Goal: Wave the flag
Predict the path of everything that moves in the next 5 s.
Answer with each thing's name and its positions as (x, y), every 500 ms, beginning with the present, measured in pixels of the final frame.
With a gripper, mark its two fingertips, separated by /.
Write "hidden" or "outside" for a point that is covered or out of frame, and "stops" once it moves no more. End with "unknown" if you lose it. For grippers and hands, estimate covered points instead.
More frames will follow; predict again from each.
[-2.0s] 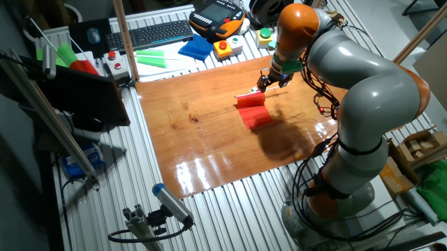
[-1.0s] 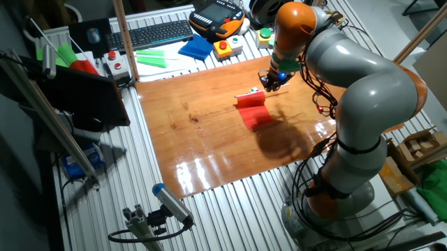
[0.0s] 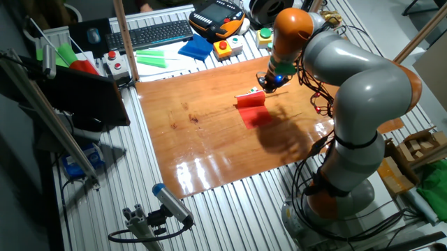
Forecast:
gripper: (267, 91)/(267, 91) (269, 90)/(269, 90) (268, 88)/(268, 88) (270, 87)/(270, 87) (270, 87)/(270, 87) (269, 87)/(269, 87) (269, 87)/(269, 87) (269, 87)/(269, 87) (269, 87)/(269, 87) (269, 86)/(269, 86) (274, 86)/(274, 86)

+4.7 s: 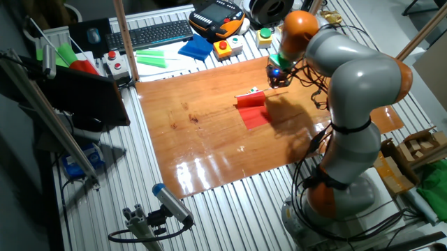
gripper: (270, 86)/(270, 86) (276, 86)/(276, 86) (277, 87)/(277, 87) (277, 87)/(277, 87) (278, 86)/(278, 86) (281, 83)/(282, 85) (280, 80)/(284, 88) (280, 81)/(284, 88) (280, 82)/(283, 89) stops

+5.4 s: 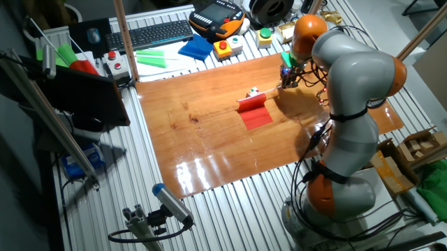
red flag on white stick: (255, 110) (252, 109) (249, 110) (252, 114) (255, 117) (256, 119) (255, 118) (255, 116) (257, 111) (260, 106) (256, 102)
gripper: (281, 85)/(282, 86) (280, 84)/(280, 84) (279, 84)/(279, 84) (280, 86)/(281, 87) (279, 87)/(280, 87) (280, 87)/(280, 87) (280, 87)/(280, 87) (281, 83)/(282, 83) (284, 77)/(284, 77) stops

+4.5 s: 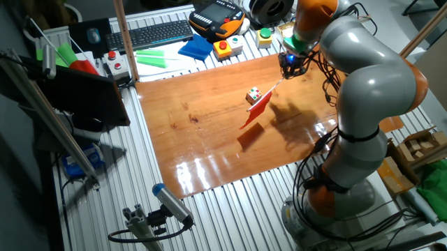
red flag on white stick: (260, 106) (256, 102) (253, 98) (250, 94) (249, 91) (248, 86) (248, 93) (251, 99) (255, 104) (258, 108) (261, 111)

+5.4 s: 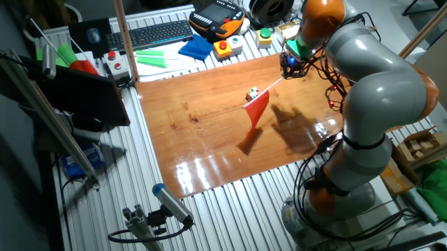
red flag on white stick: (258, 107) (255, 104) (251, 99) (248, 99) (244, 94) (243, 89) (243, 83) (242, 73) (243, 77) (244, 82) (242, 85)

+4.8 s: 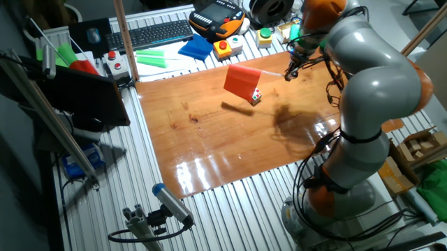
red flag on white stick: (243, 81) (241, 90) (242, 97) (245, 102) (248, 109) (251, 119) (253, 123) (253, 126) (255, 128) stops
gripper: (286, 79)/(286, 79) (281, 83)/(281, 84) (281, 84)/(281, 84) (282, 85)/(282, 85) (281, 86)/(281, 86) (280, 88)/(281, 88) (278, 89)/(278, 89) (275, 91)/(275, 91) (273, 92)/(274, 93) stops

